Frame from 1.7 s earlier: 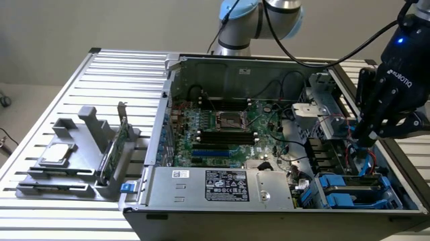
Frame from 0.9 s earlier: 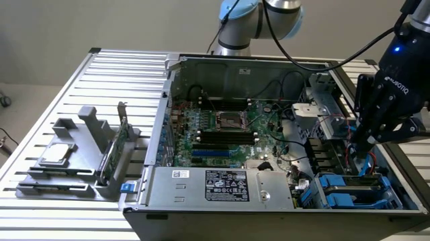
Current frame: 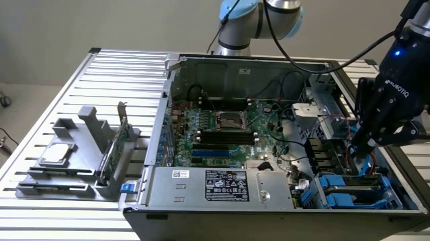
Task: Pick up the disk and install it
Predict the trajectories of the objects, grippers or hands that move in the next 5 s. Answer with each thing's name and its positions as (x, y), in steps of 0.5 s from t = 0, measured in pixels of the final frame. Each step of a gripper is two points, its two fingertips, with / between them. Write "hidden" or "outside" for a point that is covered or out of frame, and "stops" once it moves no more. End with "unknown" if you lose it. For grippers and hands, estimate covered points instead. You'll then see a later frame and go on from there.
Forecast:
black power cable connector: (359, 160) (358, 160) (358, 161) (358, 161) (358, 162) (358, 163) (357, 164) (357, 164) (355, 165) stops
gripper: (366, 154)/(361, 147) (365, 156)/(360, 148) (365, 156)/(360, 149) (365, 157)/(360, 150) (364, 159)/(359, 151) (364, 160)/(359, 153) (363, 158)/(360, 155) (362, 159)/(360, 155) (359, 160)/(356, 157) (359, 164)/(357, 160) (361, 169)/(358, 165)

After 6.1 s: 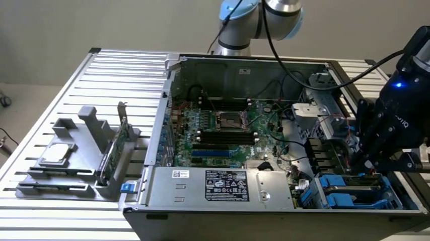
gripper: (362, 172)/(360, 168) (364, 173)/(362, 169) (364, 176)/(362, 172) (364, 178)/(362, 174) (363, 175)/(361, 171) (363, 177)/(362, 173) (364, 178)/(362, 174) stops

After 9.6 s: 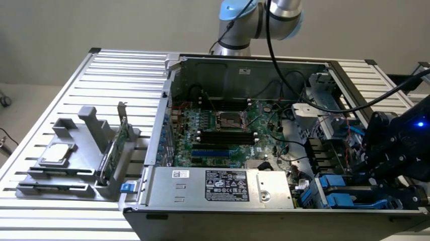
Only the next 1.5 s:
gripper: (366, 183)/(362, 174) (365, 181)/(362, 171) (359, 180)/(355, 171) (350, 179)/(347, 169)

